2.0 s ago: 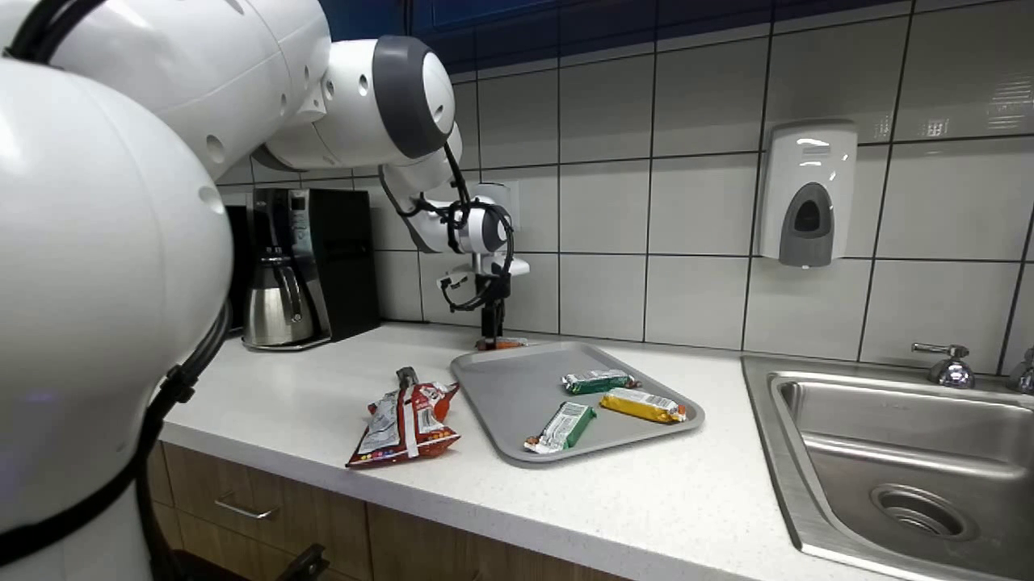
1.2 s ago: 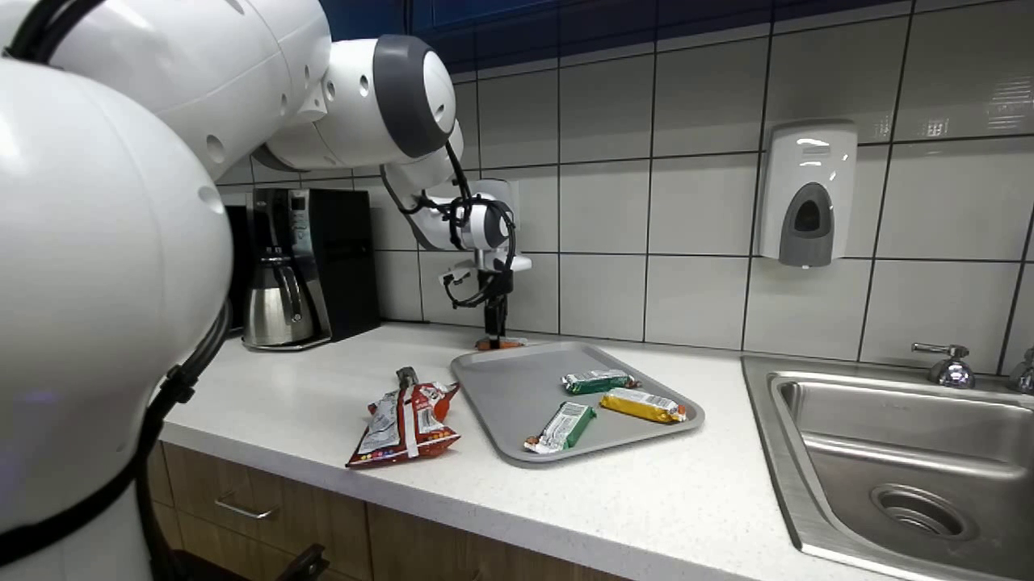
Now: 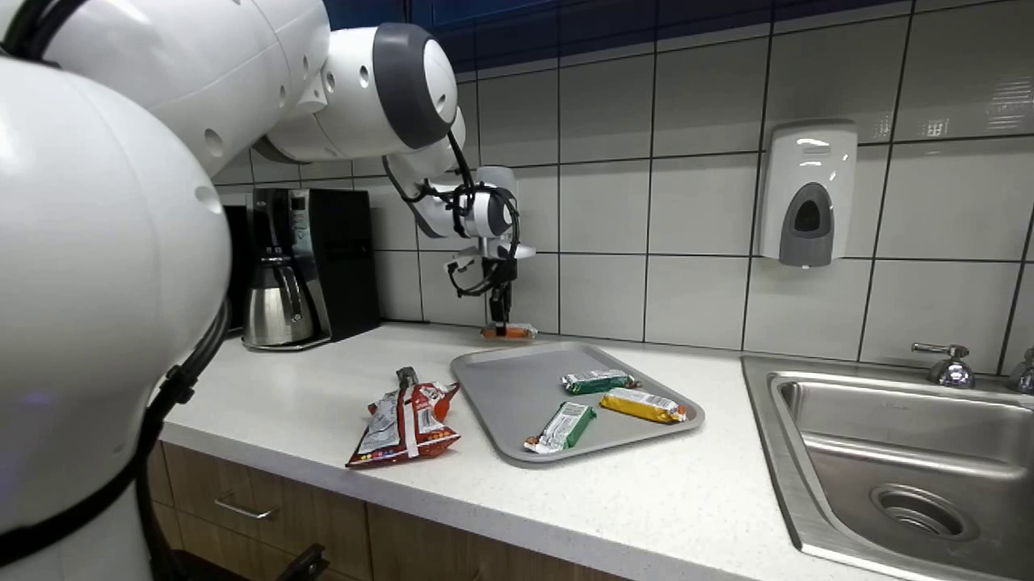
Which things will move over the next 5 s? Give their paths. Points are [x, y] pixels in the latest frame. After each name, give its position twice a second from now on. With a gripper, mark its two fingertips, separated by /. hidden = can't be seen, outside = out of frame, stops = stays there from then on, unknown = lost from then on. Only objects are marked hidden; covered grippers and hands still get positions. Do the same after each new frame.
orange snack bar: [509, 332] [515, 325] [519, 323] [523, 331] [526, 341] [530, 346] [535, 353] stops
gripper: [503, 335]/[504, 328] [509, 327]/[511, 320] [513, 326]/[515, 318] [515, 329]/[516, 322] [519, 343]/[521, 336] [523, 349]/[525, 342] [529, 355]/[531, 348] [529, 362]/[532, 354] [529, 355]/[534, 341] stops

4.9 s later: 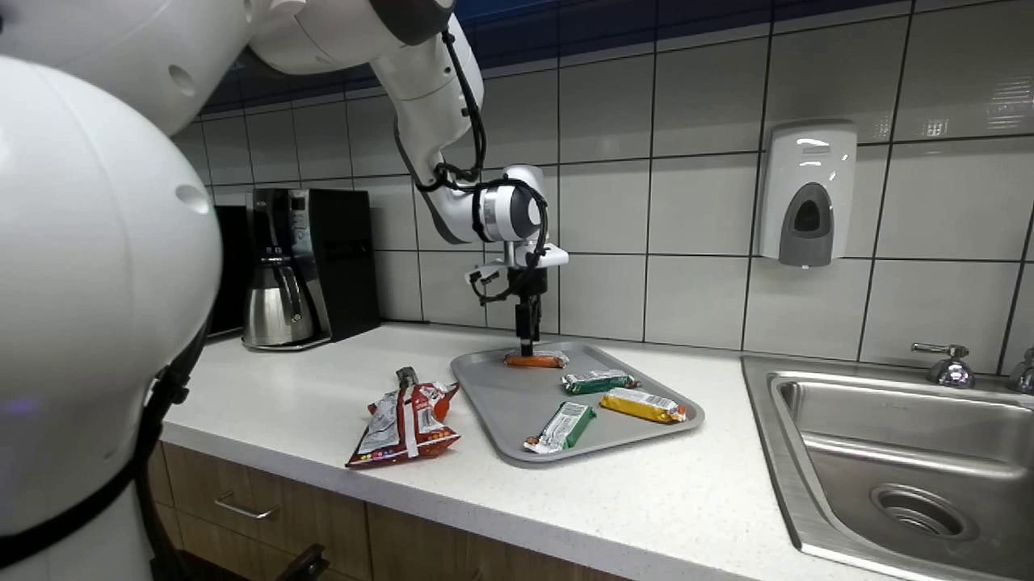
gripper: [529, 355]/[533, 342] [526, 350]/[528, 336] [521, 341]/[516, 327] [508, 340]/[493, 328] [493, 336]/[468, 324] [481, 344]/[448, 334] [471, 353]/[432, 344] [463, 349]/[421, 341] [451, 344]/[406, 337] [448, 349]/[400, 343] [445, 359]/[395, 355]

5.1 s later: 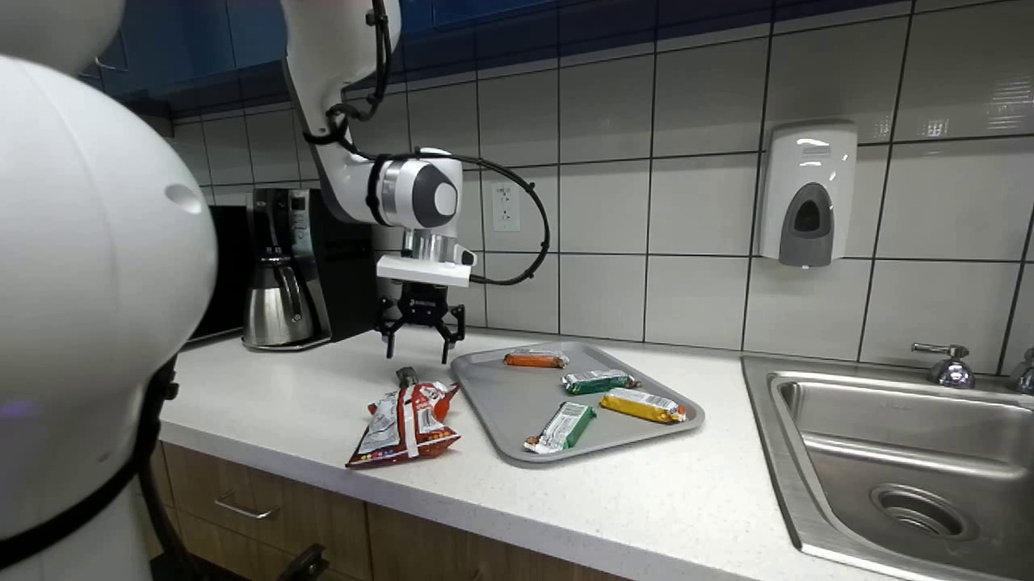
dark brown snack bar: [407, 381] [407, 381] [407, 381] [407, 381] [407, 381] [409, 381] [412, 381] [412, 371] [420, 356] [442, 350] [463, 344]
gripper: [443, 361]/[392, 357] [436, 368]/[386, 365] [437, 371]/[386, 370] [438, 374]/[388, 375] [439, 377]/[388, 379] [428, 383]/[398, 384] [417, 385]/[409, 385] [417, 375]/[408, 375] [423, 351]/[415, 350] [442, 344]/[435, 343] [469, 345]/[462, 344]

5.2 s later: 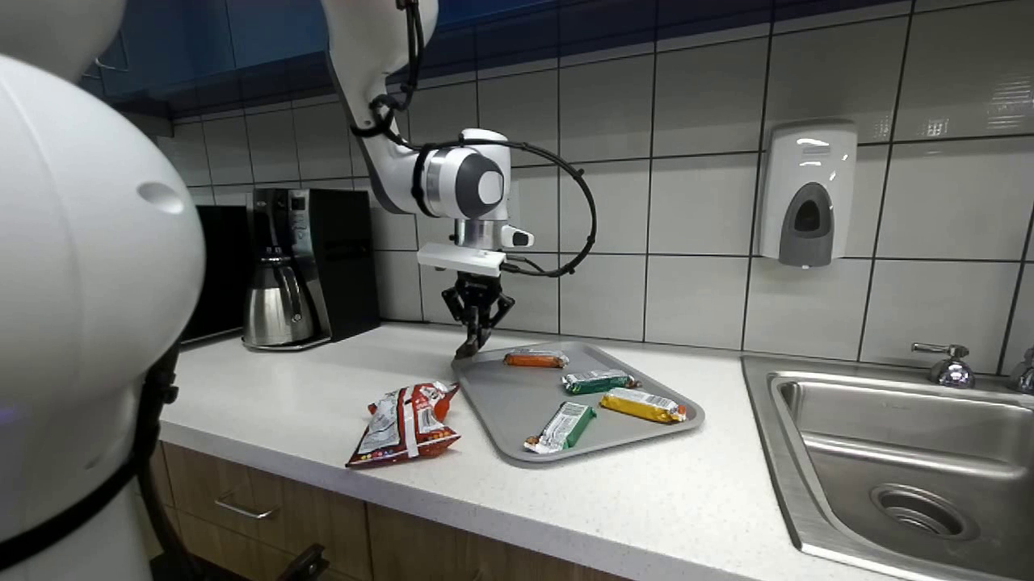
dark brown snack bar: [472, 342] [488, 344] [496, 347] [500, 358] [505, 369] stops
gripper: [479, 346]/[472, 344] [497, 347]/[489, 345] [504, 349]/[497, 348] [509, 359]/[502, 357] [513, 370]/[506, 368] [522, 376]/[501, 368] [531, 366]/[494, 353] [531, 345]/[496, 332] [515, 338]/[480, 324] [494, 341]/[459, 326] [481, 344]/[445, 328]

